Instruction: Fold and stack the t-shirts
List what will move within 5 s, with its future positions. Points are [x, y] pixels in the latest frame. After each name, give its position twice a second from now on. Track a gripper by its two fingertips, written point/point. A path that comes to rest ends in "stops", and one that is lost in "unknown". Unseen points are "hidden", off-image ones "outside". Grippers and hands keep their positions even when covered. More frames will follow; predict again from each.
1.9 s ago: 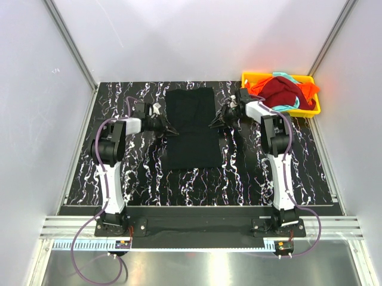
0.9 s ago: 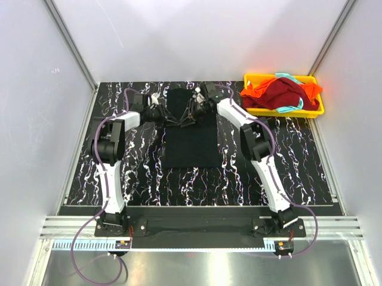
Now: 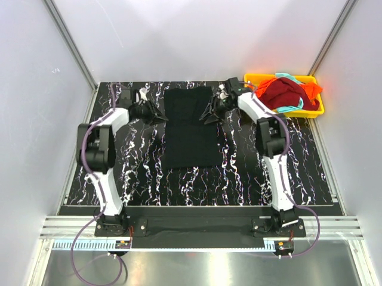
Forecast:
black t-shirt: [191, 129] [191, 129] [191, 129] [191, 129] [191, 129] [191, 129] [191, 129] [194, 136] [196, 157] [195, 167] [193, 155]
left gripper: [167, 121]/[168, 119] [174, 152]/[175, 150] [172, 164]/[173, 162] [164, 176]/[168, 170] [165, 176]/[171, 169] [167, 173]/[171, 166] [170, 170]/[171, 166] [167, 172]/[169, 170] [159, 189]/[161, 187] [154, 199]/[155, 197] [165, 147]/[166, 146]
right gripper: [199, 120]/[204, 124] [201, 150]/[203, 153] [210, 161]/[214, 166] [222, 161]/[230, 171] [223, 161]/[227, 172] [217, 159]/[221, 168] [215, 162]/[218, 165] [219, 173]/[221, 174] [219, 197]/[221, 199] [216, 208]/[219, 210] [218, 164]/[220, 166]

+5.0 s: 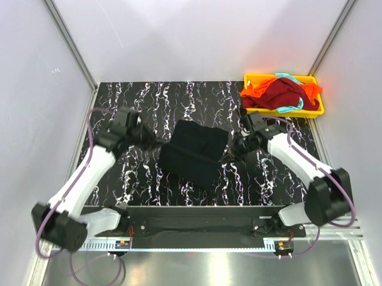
black t-shirt: [193, 154] [196, 143] [200, 137] [204, 132] [207, 130] [207, 130] [206, 132] [202, 138] [198, 145] [196, 148] [196, 148]
left gripper: [166, 144]/[167, 142] [173, 118]/[174, 116] [183, 108]/[184, 107] [190, 101]/[192, 99] [190, 101]/[192, 98] [187, 124]/[190, 122] [177, 141]/[179, 139] [193, 143]/[197, 141] [210, 146]/[214, 143] [221, 150]/[226, 144] [221, 149]/[226, 144]
right gripper: [218, 161]/[220, 163] [224, 140]/[226, 142] [227, 134]/[229, 136] [232, 126]/[235, 129] [236, 118]/[243, 124] [226, 107]/[235, 113] [228, 117]/[238, 121] [228, 127]/[237, 133] [229, 137]/[236, 145] [228, 141]/[233, 151] [227, 141]/[231, 149]

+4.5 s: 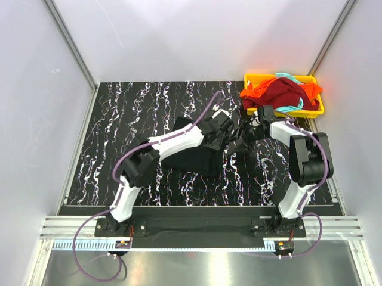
left gripper: [221, 150]/[226, 144] [221, 149]/[226, 144] [220, 149]/[226, 144] [220, 147]/[226, 143] [221, 145]/[226, 142] [221, 143]/[226, 140] [222, 142]/[226, 140] [224, 144]/[227, 141] [224, 145]/[228, 142] [222, 142]/[226, 140] [220, 156]/[224, 154]
right gripper: [229, 141]/[233, 151] [227, 141]/[231, 149] [226, 140]/[230, 148] [225, 140]/[228, 146] [224, 140]/[227, 145] [224, 141]/[226, 145] [223, 141]/[226, 144] [223, 141]/[226, 144] [224, 141]/[227, 144] [225, 139]/[227, 142] [227, 127]/[230, 131]

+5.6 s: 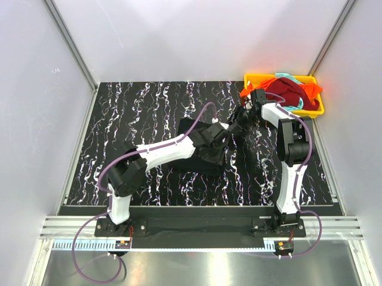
black t-shirt: [200, 147] [200, 147] [201, 147] [201, 146] [201, 146] [202, 147] [204, 148] [206, 149] stops
left gripper: [218, 165]/[223, 163] [217, 169]/[223, 167] [216, 174]/[222, 172] [217, 171]/[224, 170] [219, 169]/[225, 169] [220, 169]/[224, 169] [221, 172]/[225, 171] [209, 145]/[212, 143] [200, 137]/[202, 136] [199, 131]/[201, 130] [198, 123]/[200, 122]
right gripper: [227, 128]/[230, 130] [226, 126]/[228, 129] [225, 127]/[227, 129] [225, 127]/[228, 128] [226, 126]/[228, 128] [226, 127]/[229, 129] [228, 128]/[230, 130] [231, 126]/[234, 128] [214, 143]/[217, 145] [219, 158]/[222, 160] [226, 164]/[228, 166]

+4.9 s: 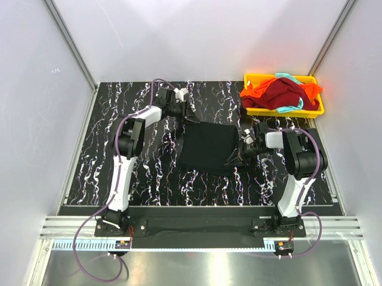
black t-shirt: [208, 148] [208, 149] [208, 148] [211, 149] [211, 141] [211, 137] [211, 136] [214, 150] [216, 155] stops
left gripper: [199, 123]/[201, 122] [195, 123]/[196, 122] [173, 115]/[176, 113] [170, 135]/[173, 133] [170, 140]/[173, 138] [168, 128]/[171, 126] [166, 126]/[169, 123] [169, 128]/[173, 125] [183, 131]/[188, 128] [199, 133]/[206, 131] [204, 134]/[208, 133]
right gripper: [224, 164]/[227, 166] [231, 165]/[234, 167] [222, 159]/[227, 162] [227, 164]/[233, 167] [231, 144]/[239, 146] [221, 133]/[230, 134] [213, 150]/[222, 152] [224, 174]/[231, 174] [232, 175]/[241, 176] [237, 169]/[248, 172] [237, 168]/[249, 171]

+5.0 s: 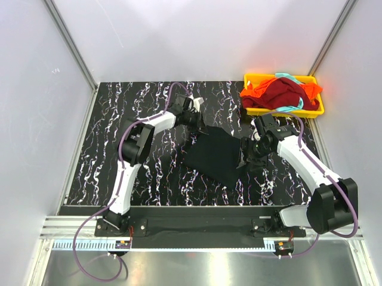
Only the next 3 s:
black t-shirt: [215, 156] [199, 146] [167, 128] [139, 113] [126, 104] [123, 101] [122, 98]
left gripper: [205, 134]/[208, 133] [181, 129]/[184, 128] [149, 113]/[152, 112] [123, 100]/[126, 99] [111, 93]/[114, 91] [109, 91]/[114, 89] [108, 89]/[113, 87]
right gripper: [237, 168]/[249, 171] [236, 169]/[248, 172] [232, 165]/[244, 170] [229, 160]/[240, 164] [229, 156]/[238, 162] [231, 154]/[239, 162] [233, 153]/[239, 163]

